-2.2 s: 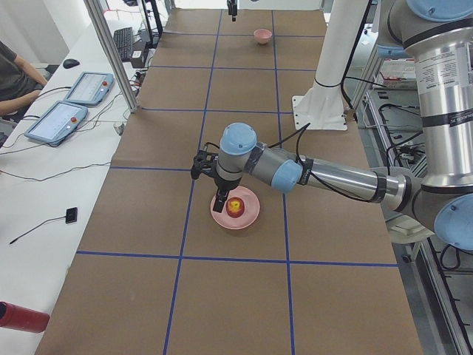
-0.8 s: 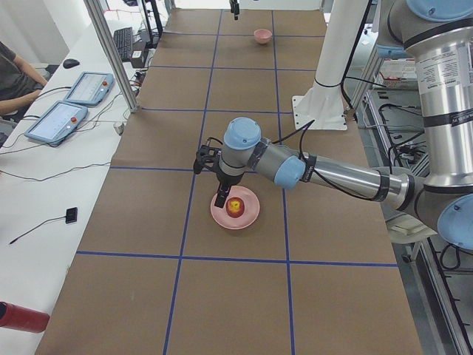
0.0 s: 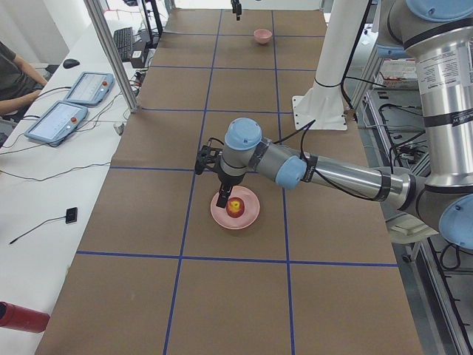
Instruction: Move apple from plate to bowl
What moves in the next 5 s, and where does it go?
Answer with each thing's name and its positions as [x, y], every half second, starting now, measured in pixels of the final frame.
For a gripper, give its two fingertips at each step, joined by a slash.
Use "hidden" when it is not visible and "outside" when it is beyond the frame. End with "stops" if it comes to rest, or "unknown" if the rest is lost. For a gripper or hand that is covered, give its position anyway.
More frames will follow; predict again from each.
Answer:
small pink bowl: [262, 36] [262, 36] [262, 36] [262, 36] [262, 36] [262, 36] [260, 37] [253, 42] [235, 60] [218, 78] [213, 92]
robot's left gripper: [221, 205]/[228, 182] [221, 206]/[228, 183] [221, 206]/[228, 184] [221, 207]/[228, 184] [221, 206]/[228, 184] [220, 207]/[227, 185] [219, 209]/[227, 186] [218, 211]/[225, 188] [216, 210]/[223, 188] [215, 214]/[221, 191] [215, 214]/[221, 191]
robot's right gripper: [239, 23]/[235, 16] [248, 25]/[244, 18] [258, 29]/[254, 23] [261, 34]/[257, 28] [263, 37]/[259, 31] [263, 37]/[261, 34] [261, 37]/[261, 37] [249, 39]/[249, 39] [230, 53]/[230, 53] [219, 76]/[219, 75] [216, 90]/[216, 90]

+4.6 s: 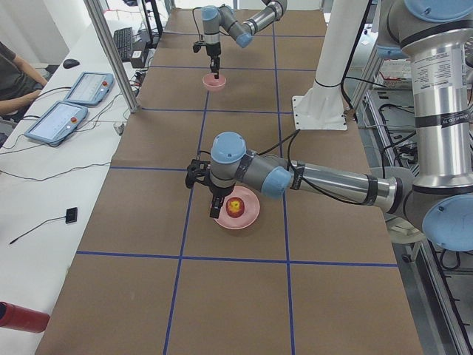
red and yellow apple: [235, 207] [235, 207] [235, 207] [235, 207] [235, 207] [235, 207] [235, 207] [235, 207] [235, 207] [235, 207] [233, 196]
small pink bowl: [214, 82] [213, 95] [211, 99] [210, 102] stops
robot's left gripper: [215, 214]/[221, 191] [215, 214]/[221, 191] [216, 214]/[222, 191] [216, 212]/[222, 189] [221, 210]/[226, 188] [229, 207]/[235, 189] [231, 209]/[237, 191] [231, 215]/[237, 197] [233, 215]/[238, 197] [235, 218]/[240, 200] [234, 208]/[238, 192]
robot's right gripper: [218, 79]/[218, 79] [217, 92]/[217, 92] [217, 98]/[217, 97] [214, 101]/[214, 101] [211, 100]/[212, 98] [211, 87]/[215, 81] [213, 85]/[217, 79] [215, 79]/[219, 73] [216, 77]/[219, 71] stops

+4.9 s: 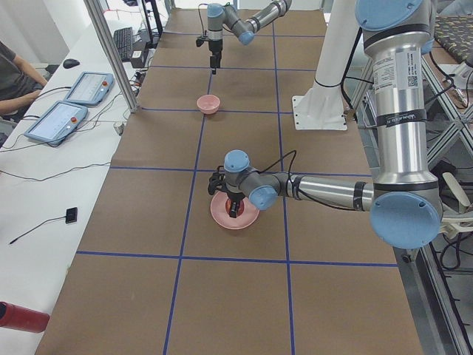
red and yellow apple: [235, 207] [226, 158] [217, 111] [213, 105] [208, 98] [205, 95] [207, 97] [209, 99] stops
robot's left gripper: [234, 213]/[239, 197] [226, 168]/[229, 153] [219, 119]/[220, 106] [211, 97]/[211, 87] [207, 99]/[208, 90] [208, 103]/[209, 94] [211, 105]/[212, 96] [212, 107]/[212, 97] [211, 105]/[212, 95] [220, 110]/[222, 99] [224, 141]/[231, 127]
robot's right gripper: [215, 75]/[219, 70] [218, 65]/[221, 60] [226, 40]/[227, 34] [231, 32]/[230, 26] stops

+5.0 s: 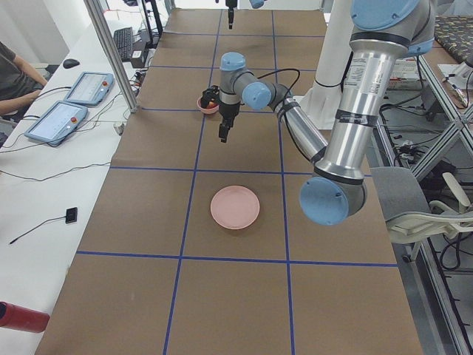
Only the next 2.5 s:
robot's left gripper: [224, 143]/[230, 129] [207, 185]/[216, 167] [206, 198]/[215, 178] [204, 194]/[213, 174] [215, 176]/[221, 156] [212, 191]/[220, 172]

